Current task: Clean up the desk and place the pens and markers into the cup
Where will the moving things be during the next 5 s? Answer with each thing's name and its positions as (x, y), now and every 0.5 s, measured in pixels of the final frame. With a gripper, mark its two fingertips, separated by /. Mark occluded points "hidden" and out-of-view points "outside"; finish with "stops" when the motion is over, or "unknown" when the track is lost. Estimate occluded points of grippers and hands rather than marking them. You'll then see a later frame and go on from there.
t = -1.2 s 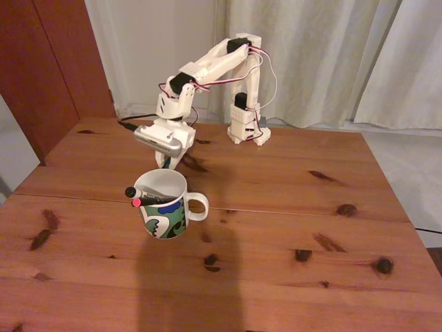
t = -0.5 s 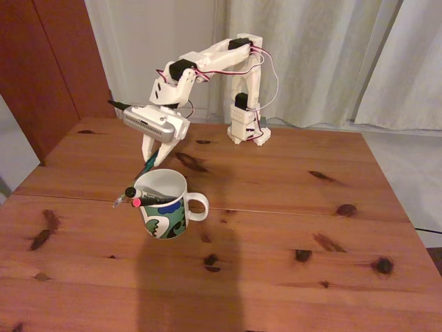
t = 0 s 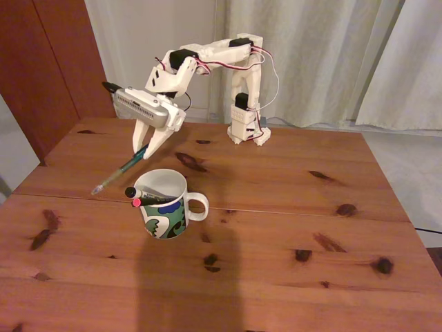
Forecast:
teal pen with clear cap: (121, 169) (117, 152) (120, 139) (125, 134) (120, 135) (118, 138) (121, 141) (128, 142) (122, 156) (123, 165) (132, 170)
gripper: (143, 159)/(141, 157) (129, 149)/(127, 147) (148, 141)/(146, 139) (145, 131)/(142, 130) (142, 139)/(139, 138) (138, 145)/(136, 144) (143, 150)/(140, 148) (147, 151)/(144, 150) (142, 164)/(139, 163) (142, 171)/(139, 170) (154, 177)/(151, 176)

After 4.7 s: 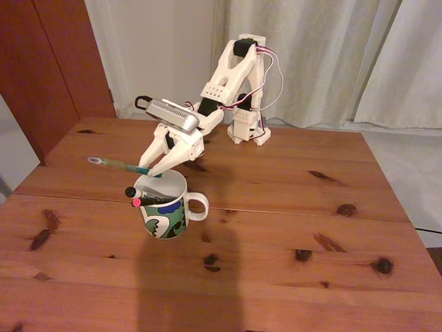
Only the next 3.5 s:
teal pen with clear cap: (125, 167) (137, 173) (145, 187) (151, 203) stops
white marker with black cap: (153, 197) (153, 197) (150, 195) (146, 192) stops
gripper: (146, 173)/(143, 172) (157, 179)/(153, 178) (158, 181)/(154, 179) (158, 181)/(151, 179) (161, 162)/(160, 162) (212, 158)/(212, 158) (235, 165)/(235, 165) (245, 164)/(245, 164)

